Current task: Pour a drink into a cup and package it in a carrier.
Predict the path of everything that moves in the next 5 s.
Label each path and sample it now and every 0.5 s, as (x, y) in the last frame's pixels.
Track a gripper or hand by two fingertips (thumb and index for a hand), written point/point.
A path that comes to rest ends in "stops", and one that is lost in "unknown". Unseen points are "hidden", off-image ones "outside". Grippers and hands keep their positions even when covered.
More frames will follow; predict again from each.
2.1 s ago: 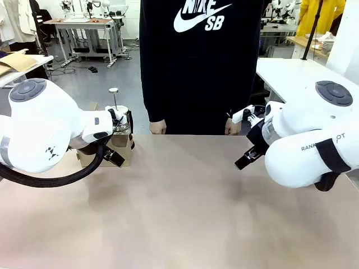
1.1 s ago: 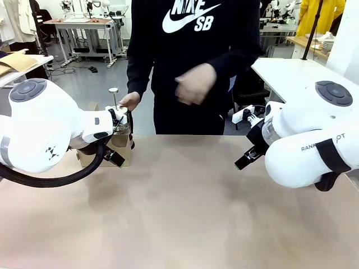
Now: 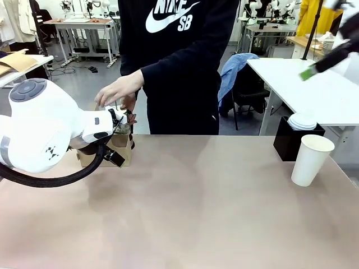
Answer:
glass French press: (122, 127) (122, 127) (122, 127) (122, 127) (122, 127) (121, 117) (118, 94) (115, 70) (117, 64) (129, 68) (145, 69)
white paper cup: (311, 160) (311, 160) (311, 160) (311, 160) (311, 160) (310, 160) (309, 159) (307, 159) (306, 157) (304, 156) (303, 155)
hand on the left: (122, 108)/(128, 115) (123, 108)/(129, 115) (123, 108)/(129, 115) (124, 109)/(129, 116) (124, 109)/(129, 116) (124, 100)/(129, 106) (121, 74)/(127, 81) (119, 48)/(125, 56) (119, 41)/(125, 49) (128, 44)/(132, 52) (142, 46)/(141, 54)
hand on the right: (111, 101)/(96, 102) (112, 104)/(99, 105) (114, 107)/(101, 108) (114, 108)/(101, 109) (114, 108)/(101, 110) (114, 98)/(102, 98) (114, 70)/(102, 68) (115, 43)/(102, 38) (117, 36)/(103, 31) (131, 41)/(117, 37) (150, 43)/(137, 39)
robot's right gripper: (309, 72)/(299, 78) outside outside outside (358, 139)/outside (338, 154)/(342, 168) (327, 154)/(330, 167) (320, 154)/(322, 167) (310, 154)/(310, 166) (304, 150)/(303, 161) (299, 150)/(298, 160)

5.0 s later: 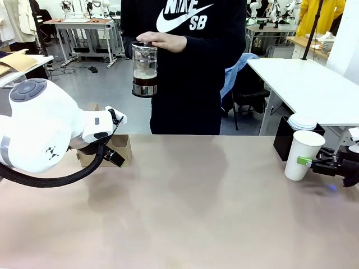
glass French press: (145, 69) (156, 68) (158, 67) (162, 67) (166, 67) (181, 72) (201, 82) (209, 89) (212, 89) (215, 89) (215, 91)
white paper cup: (303, 155) (302, 154) (307, 149) (275, 133) (244, 116) (233, 123) stops
hand on the left: (142, 46)/(141, 54) (151, 46)/(149, 55) (154, 45)/(151, 54) (157, 45)/(154, 56) (160, 45)/(156, 58) (175, 51)/(171, 64) (198, 61)/(194, 70) (215, 67)/(210, 75) (222, 67)/(217, 76) (229, 66)/(223, 76) (229, 68)/(223, 78)
hand on the right: (150, 43)/(137, 39) (165, 42)/(153, 35) (167, 41)/(154, 36) (173, 41)/(160, 35) (178, 41)/(165, 34) (192, 45)/(184, 41) (207, 52)/(215, 58) (217, 67)/(232, 75) (223, 72)/(237, 82) (229, 73)/(242, 87) (229, 74)/(241, 89)
robot's right gripper: (299, 150)/(298, 160) (297, 150)/(296, 158) (302, 144)/(300, 152) (287, 109)/(278, 115) (242, 106)/(232, 110) (233, 120)/(222, 124) stops

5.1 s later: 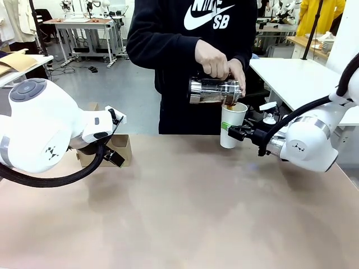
glass French press: (215, 91) (213, 98) (186, 103) (134, 116) (110, 123) stops
hand on the left: (229, 68)/(223, 78) (215, 71)/(207, 83) (176, 82)/(173, 95) (133, 91)/(131, 100) (112, 102)/(116, 110) (140, 127)/(138, 132) (175, 131)/(170, 135) (200, 125)/(197, 138) (218, 117)/(218, 144) (223, 116)/(223, 146) (218, 114)/(220, 138)
hand on the right: (229, 75)/(241, 90) (218, 76)/(233, 78) (179, 71)/(183, 77) (140, 83)/(132, 92) (123, 91)/(116, 102) (205, 97)/(209, 103) (268, 109)/(277, 112) (272, 108)/(278, 114) (240, 98)/(240, 110) (223, 102)/(228, 114) (234, 92)/(241, 108)

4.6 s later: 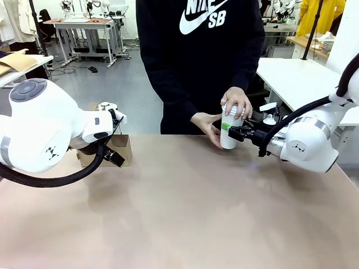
glass French press: (110, 123) (110, 123) (110, 123) (110, 123) (127, 120) (168, 113) (217, 104) (241, 91) (256, 74) (270, 62) (282, 61)
white paper cup: (232, 126) (232, 126) (232, 126) (232, 126) (232, 126) (232, 128) (232, 129) (233, 131) (233, 132) (234, 135) (234, 136)
white plastic lid: (234, 109) (235, 108) (235, 108) (235, 108) (235, 109) (235, 111) (235, 111) (235, 113) (236, 115) (236, 118) (237, 120)
hand on the left: (223, 116)/(223, 146) (217, 114)/(220, 136) (185, 120)/(186, 131) (130, 120)/(129, 124) (126, 99)/(132, 107) (160, 91)/(167, 98) (205, 86)/(209, 97) (230, 76)/(234, 87) (247, 61)/(250, 71) (262, 49)/(265, 59) (278, 49)/(280, 57)
hand on the right: (222, 104)/(227, 115) (238, 89)/(245, 106) (237, 90)/(243, 104) (220, 104)/(224, 110) outside (245, 115)/(247, 122) outside outside outside outside outside
robot's right gripper: (233, 122)/(223, 126) (234, 122)/(224, 126) (233, 122)/(223, 126) (233, 122)/(223, 126) (233, 123)/(223, 127) (233, 124)/(223, 128) (233, 125)/(223, 129) (233, 125)/(223, 129) (234, 128)/(224, 132) (234, 129)/(224, 133) (236, 133)/(226, 137)

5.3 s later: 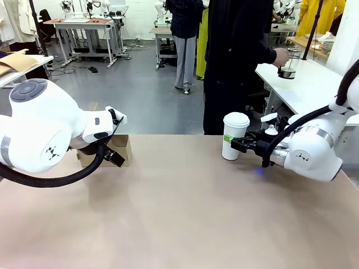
glass French press: (289, 63) (297, 64) (303, 65) (306, 68) (307, 68) hidden hidden hidden hidden hidden hidden
white paper cup: (234, 137) (235, 136) (234, 129) (235, 109) (243, 85) (247, 61) (244, 65) (248, 60) stops
white plastic lid: (237, 120) (236, 119) (236, 112) (238, 91) (247, 61) (253, 33) (248, 38) (254, 32) stops
hand on the left: (288, 52)/(288, 59) (295, 53)/(295, 60) (300, 54)/(299, 61) (303, 57)/(302, 64) (303, 58)/(302, 64) outside (252, 95)/(244, 100) (255, 94)/(248, 98) stops
robot's left gripper: (122, 166)/(104, 153) (122, 166)/(104, 153) (122, 166)/(104, 153) (122, 166)/(104, 153) (122, 166)/(104, 153) (122, 166)/(104, 153) (123, 166)/(104, 153) (123, 166)/(104, 153) (123, 166)/(104, 153) (119, 145)/(98, 135) (99, 105)/(73, 100)
robot's right gripper: (235, 133)/(225, 137) (235, 134)/(225, 138) (233, 127)/(224, 133) (231, 110)/(224, 119) (241, 78)/(237, 85) (244, 57)/(241, 60) stops

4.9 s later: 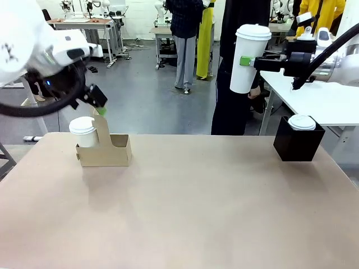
cardboard cup carrier: (104, 143) (104, 143) (104, 143) (104, 143) (104, 143) (105, 144) (109, 128) (150, 155) (173, 180) stops
white lidded cup: (86, 139) (86, 139) (86, 139) (86, 139) (87, 138) (87, 138) (90, 122) (131, 147) (156, 171) stops
hand on the left: (257, 94)/(250, 98) (260, 96)/(253, 98) (263, 96)/(255, 98) (266, 95)/(258, 97) (264, 96)/(256, 98) (261, 95)/(252, 98) (263, 95)/(255, 98) (260, 95)/(252, 98) stops
robot's left gripper: (103, 111)/(77, 105) (104, 102)/(78, 101) (110, 114)/(94, 114) (107, 114)/(94, 114) (100, 114)/(99, 114) (101, 114)/(100, 114) (104, 94)/(103, 94) (150, 118)/(149, 118) (173, 145)/(173, 145) (177, 145)/(176, 145) (182, 143)/(171, 143)

